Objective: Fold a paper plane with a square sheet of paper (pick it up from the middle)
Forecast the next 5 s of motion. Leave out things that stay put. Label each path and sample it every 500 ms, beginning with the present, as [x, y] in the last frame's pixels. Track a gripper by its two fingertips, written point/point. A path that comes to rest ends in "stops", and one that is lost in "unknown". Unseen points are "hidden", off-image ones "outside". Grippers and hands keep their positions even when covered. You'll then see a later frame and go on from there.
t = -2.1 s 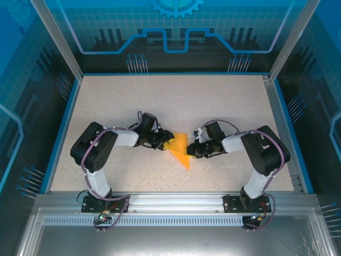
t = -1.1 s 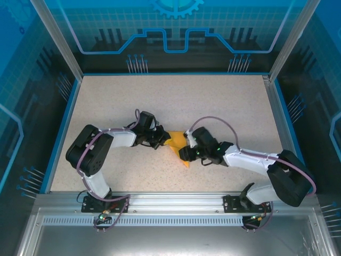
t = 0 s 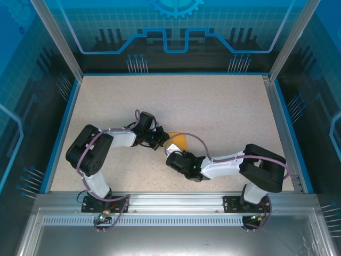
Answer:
robot's left gripper: [170, 141]/[170, 141] [169, 142]/[170, 141] [166, 142]/[172, 137] [169, 140]/[170, 138] [169, 140]/[169, 140] [166, 142]/[170, 138] [158, 138]/[164, 133] [157, 140]/[163, 135] [161, 144]/[170, 137] [166, 142]/[169, 139] [166, 142]/[166, 142]

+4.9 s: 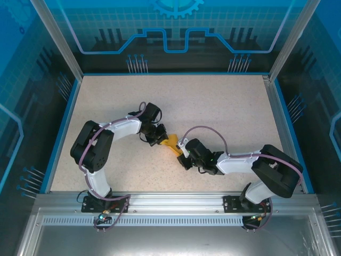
robot's left gripper: [166, 142]/[166, 142] [166, 142]/[166, 142] [166, 142]/[166, 142] [166, 142]/[166, 142] [166, 142]/[166, 142] [166, 142]/[166, 142] [166, 142]/[166, 142] [162, 141]/[166, 138] [158, 142]/[166, 136] [157, 144]/[166, 137] [156, 146]/[164, 139]
robot's right gripper: [179, 157]/[181, 156] [179, 158]/[180, 158] [178, 159]/[180, 158] [172, 160]/[175, 156] [174, 160]/[177, 157] [176, 159]/[177, 158] [177, 159]/[178, 158] [179, 157]/[179, 157] stops

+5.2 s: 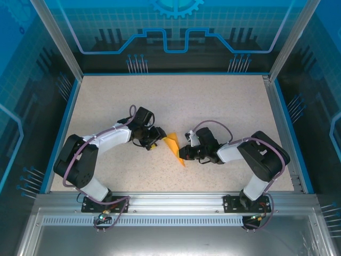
robot's left gripper: [156, 145]/[164, 139] [160, 145]/[166, 140] [170, 145]/[175, 141] [176, 146]/[181, 142] [177, 147]/[182, 143] stops
robot's right gripper: [178, 155]/[178, 155] [179, 155]/[179, 155] [179, 154]/[179, 154] [180, 154]/[180, 154] [180, 154]/[180, 154] [180, 154]/[180, 154] [182, 155]/[183, 156] [184, 158]/[185, 158] [184, 159]/[186, 159] [186, 162]/[187, 162] [186, 162]/[188, 162]

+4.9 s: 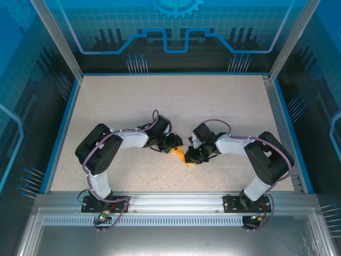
robot's left gripper: [176, 149]/[181, 146] [176, 149]/[181, 146] [176, 149]/[181, 146] [176, 149]/[181, 146] [176, 149]/[181, 146] [176, 149]/[181, 146] [176, 149]/[181, 146] [175, 148]/[180, 145] [175, 148]/[181, 145] [176, 148]/[182, 145] [176, 141]/[183, 138]
robot's right gripper: [186, 162]/[188, 163] [183, 156]/[183, 156] [179, 154]/[179, 154] [180, 158]/[180, 158] [182, 161]/[183, 161] [185, 164]/[185, 164] [189, 169]/[189, 169] [183, 158]/[184, 158] [178, 154]/[178, 154] [180, 155]/[180, 155] [180, 155]/[180, 155]

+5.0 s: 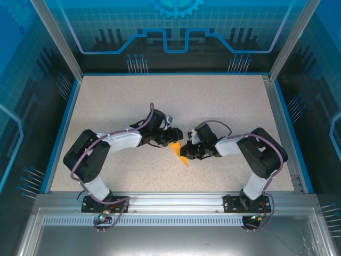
robot's left gripper: [176, 141]/[183, 138] [175, 144]/[182, 141] [173, 142]/[180, 139] [169, 135]/[175, 132] [162, 125]/[168, 121] [172, 137]/[176, 135] [169, 143]/[173, 140] [164, 136]/[168, 134] [159, 133]/[165, 130] [173, 134]/[178, 132] [172, 143]/[176, 141]

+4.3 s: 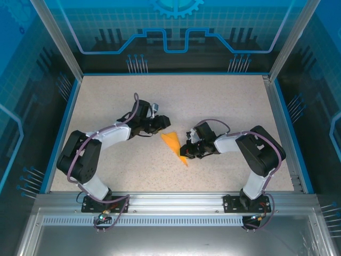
robot's left gripper: [166, 127]/[170, 124] [173, 142]/[176, 140] [172, 143]/[176, 141] [172, 143]/[176, 141] [172, 143]/[175, 142] [172, 143]/[175, 142] [172, 143]/[175, 142] [173, 143]/[175, 142] [173, 143]/[175, 142] [170, 142]/[176, 139] [170, 143]/[182, 139]
robot's right gripper: [180, 156]/[180, 156] [180, 155]/[180, 155] [173, 150]/[173, 150] [174, 152]/[174, 152] [180, 158]/[180, 158] [186, 163]/[186, 163] [191, 167]/[192, 167] [184, 155]/[185, 156] [182, 158]/[183, 158] [192, 159]/[193, 159] [194, 153]/[197, 154]

